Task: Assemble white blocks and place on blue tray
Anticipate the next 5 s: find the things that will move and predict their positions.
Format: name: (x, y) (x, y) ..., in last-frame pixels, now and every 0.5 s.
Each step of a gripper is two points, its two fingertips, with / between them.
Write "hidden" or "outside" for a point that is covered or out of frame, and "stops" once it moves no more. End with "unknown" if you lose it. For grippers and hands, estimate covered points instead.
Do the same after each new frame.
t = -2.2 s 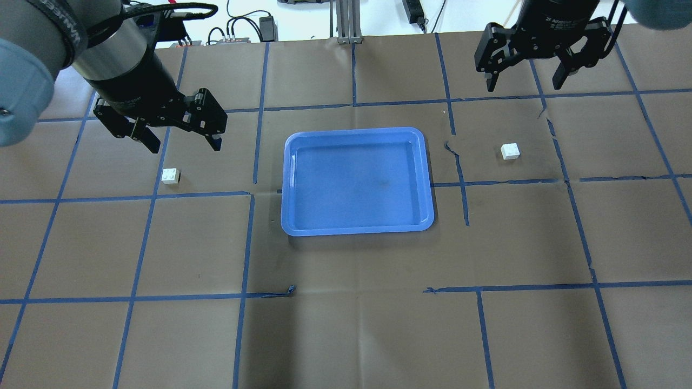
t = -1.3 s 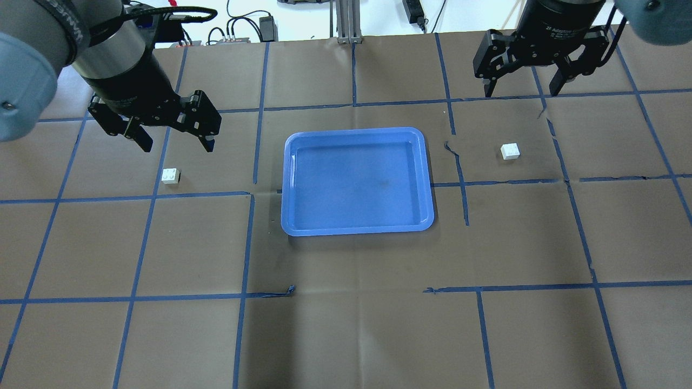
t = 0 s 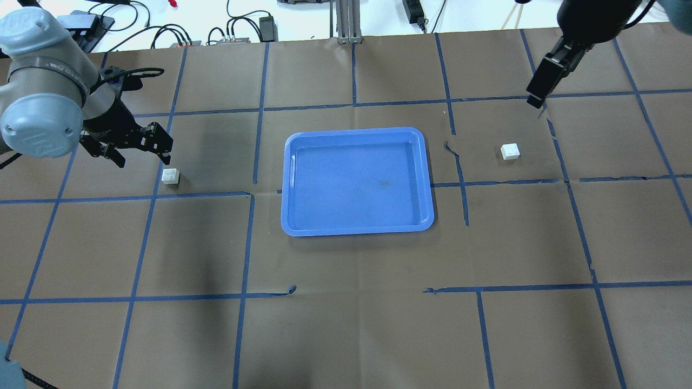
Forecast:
small white block: (171, 176) (171, 176) (171, 176) (171, 176) (169, 171) hidden hidden (320, 178) (335, 189) (339, 194) (339, 194)
small white block: (510, 151) (510, 151) (510, 151) (510, 151) (510, 151) (510, 151) (510, 151) (509, 147) (512, 134) (509, 122) (491, 137)
robot's left gripper: (127, 163)/(168, 160) (140, 168)/(175, 167) (152, 175)/(184, 174) (161, 177)/(179, 176) (163, 173)/(176, 173) (194, 158)/(207, 162) (266, 155)/(274, 166) (319, 175)/(322, 188) (333, 184)/(334, 197) (335, 189)/(337, 201) (336, 182)/(339, 203)
robot's right gripper: (534, 104)/(565, 70) (581, 96)/(577, 55) (566, 107)/(557, 71) (538, 130)/(528, 99) (526, 154)/(515, 124) (521, 166)/(509, 136) (517, 163)/(508, 138) (513, 155)/(509, 143) (518, 139)/(515, 127) (511, 128)/(509, 115) (494, 145)/(492, 132)

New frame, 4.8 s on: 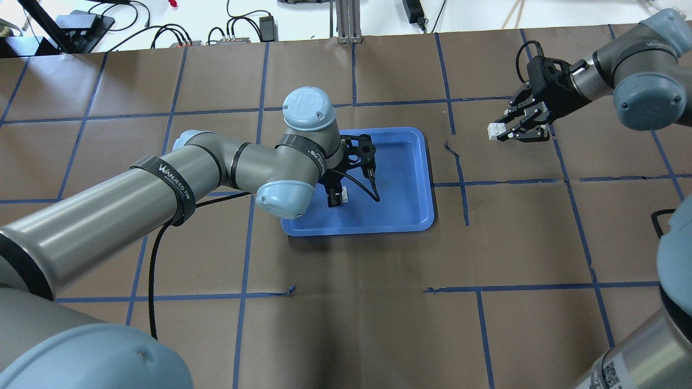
small white block: (496, 132) (479, 148) (439, 158) (411, 165) (382, 173) (362, 180) (358, 186) (355, 190) stops
robot's left gripper: (336, 187)/(338, 201) (333, 164)/(338, 199) (304, 139)/(321, 174) (256, 116)/(296, 142) (230, 105)/(279, 121) (211, 118)/(264, 128) (203, 125)/(258, 130) (196, 128)/(252, 131) stops
robot's right gripper: (499, 139)/(497, 126) (481, 156)/(480, 143) (439, 166)/(440, 152) (389, 171)/(391, 157) (367, 180)/(369, 167) (361, 189)/(363, 175) (358, 194)/(360, 181) (355, 197)/(357, 184) stops

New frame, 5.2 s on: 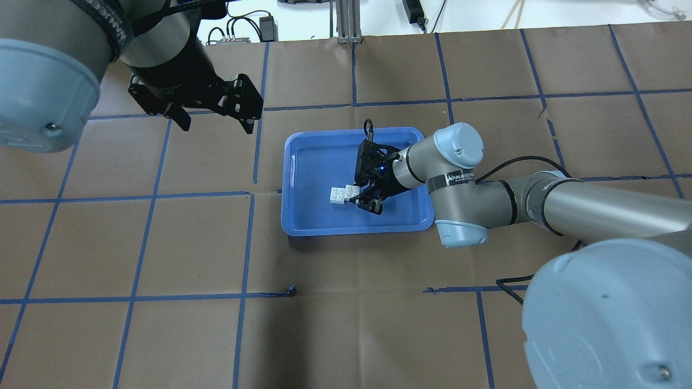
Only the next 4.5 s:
robot's left gripper: (192, 126)/(249, 128) (192, 126)/(249, 128) (192, 126)/(249, 127) (192, 126)/(249, 127) (192, 126)/(249, 127) (191, 126)/(248, 127) (182, 122)/(239, 123) stops
robot's right gripper: (353, 200)/(355, 187) (352, 202)/(354, 189) (353, 206)/(355, 193) (353, 205)/(354, 191) (352, 206)/(354, 190) (352, 208)/(355, 187) (355, 193)/(361, 159) (376, 170)/(396, 141) (412, 162)/(451, 149) (460, 157)/(513, 154)

